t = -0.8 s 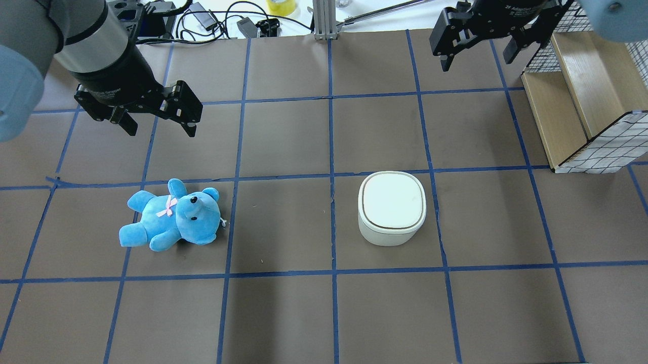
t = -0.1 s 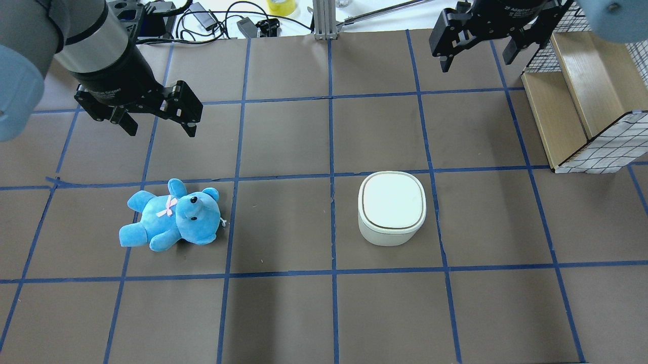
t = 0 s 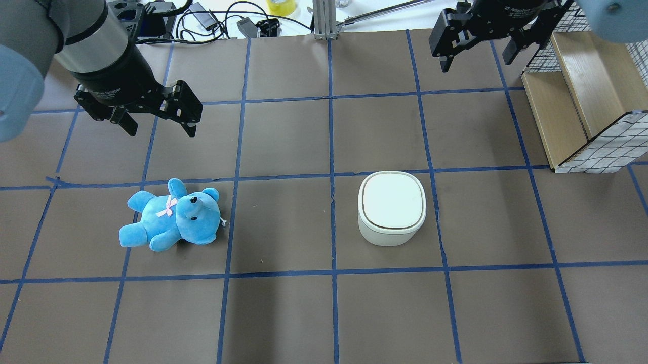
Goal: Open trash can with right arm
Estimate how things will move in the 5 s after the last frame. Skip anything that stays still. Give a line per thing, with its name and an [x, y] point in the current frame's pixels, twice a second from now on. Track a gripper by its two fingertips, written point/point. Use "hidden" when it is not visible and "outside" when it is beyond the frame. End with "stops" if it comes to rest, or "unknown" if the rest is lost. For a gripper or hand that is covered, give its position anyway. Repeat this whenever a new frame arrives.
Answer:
robot's right gripper: [446, 67]/[504, 60] [446, 67]/[504, 60] [449, 68]/[499, 63] [467, 70]/[475, 70] [466, 75]/[466, 75] [442, 105]/[442, 105] [429, 145]/[429, 145] [423, 168]/[423, 168] [419, 189]/[419, 189] [417, 194]/[417, 194] [417, 196]/[417, 196]

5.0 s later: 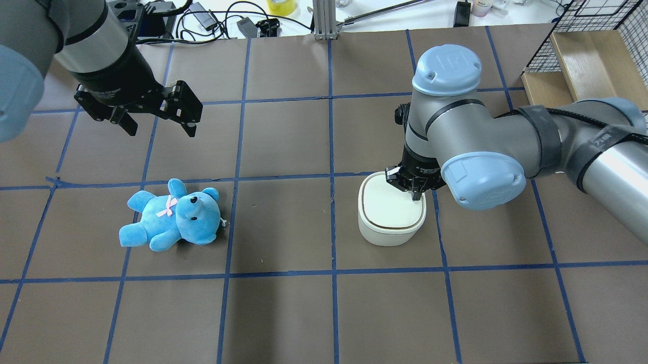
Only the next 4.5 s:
robot's right gripper: [417, 196]/[417, 196] [417, 197]/[417, 197] [416, 192]/[417, 192] [401, 161]/[434, 160] [405, 121]/[459, 119] [428, 79]/[488, 78] [456, 69]/[515, 70] [462, 65]/[521, 65] [460, 59]/[519, 60] [461, 59]/[519, 60]

